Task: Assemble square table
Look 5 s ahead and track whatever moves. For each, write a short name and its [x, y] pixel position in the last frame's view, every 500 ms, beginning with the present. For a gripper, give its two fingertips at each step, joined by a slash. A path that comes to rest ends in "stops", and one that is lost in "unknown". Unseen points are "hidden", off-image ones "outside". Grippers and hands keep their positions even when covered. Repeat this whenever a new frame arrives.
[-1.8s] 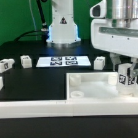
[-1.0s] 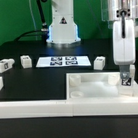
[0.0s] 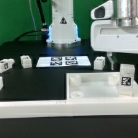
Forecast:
gripper: [118, 70]/outside [112, 74]/outside [119, 74]/[131, 75] [122, 72]/[126, 76] [123, 72]/[124, 76] [119, 71]/[137, 77] [114, 72]/outside [117, 76]/outside [123, 76]/[137, 77] [125, 76]/[134, 79] [130, 75]/[132, 79]

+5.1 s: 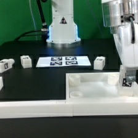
gripper: [129, 75]/[131, 79] [130, 74]/[132, 80] [128, 72]/outside [116, 74]/outside [116, 76]/outside [122, 76]/[134, 78] [128, 76]/[132, 80] [129, 76]/[128, 80] [130, 69]/[131, 77] [128, 55]/[130, 61] [128, 54]/[131, 60]

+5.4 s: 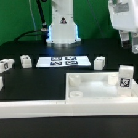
gripper: [127, 48]/[136, 51] [124, 48]/outside [104, 50]/[126, 50] [107, 51]/[131, 51] [81, 56]/[102, 56] [84, 55]/[104, 55] [83, 52]/[101, 52] [94, 61]/[114, 61] [93, 61]/[112, 61] [93, 61]/[112, 62] [91, 62]/[108, 64]

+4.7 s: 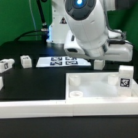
white tagged table leg: [100, 63] [100, 63] [99, 63] [98, 61] [94, 50] [91, 43] [88, 39] [87, 40] [79, 54] [79, 60] [77, 69]
gripper: [93, 61]/[112, 62] [94, 62]/[111, 64] [97, 63]/[105, 64] [97, 63]/[105, 64] [90, 52]/[98, 52] [90, 45]/[98, 45] [83, 38]/[94, 36] [83, 39]/[94, 37] [74, 53]/[87, 51] [73, 55]/[86, 54] [68, 68]/[81, 68]

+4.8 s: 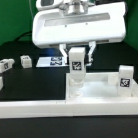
white tagged table leg: [78, 66] [77, 73] [75, 75] [76, 78] [76, 79] [74, 79] [74, 79] [74, 79] [76, 79] [77, 79] [74, 79]
gripper: [72, 64]/[85, 63] [72, 70]/[85, 70] [70, 72]/[83, 71] [71, 77]/[83, 76] [71, 77]/[84, 77] [65, 77]/[90, 76] [64, 77]/[92, 76] [61, 68]/[90, 66] [72, 71]/[100, 69] [63, 73]/[90, 72] [67, 74]/[85, 73]

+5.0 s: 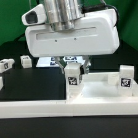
white tagged table leg: [74, 79] [73, 79] [75, 79] [76, 79] [77, 78] [77, 78] [76, 78] [76, 78] [77, 79] [76, 79] [75, 79]
gripper: [67, 74]/[85, 73] [72, 73]/[81, 74] [80, 72]/[81, 76] [83, 72]/[84, 77] [73, 71]/[91, 75] [64, 73]/[91, 72] [71, 73]/[83, 73] [72, 73]/[82, 75] [77, 72]/[79, 76] [73, 72]/[85, 78] [68, 74]/[92, 76]

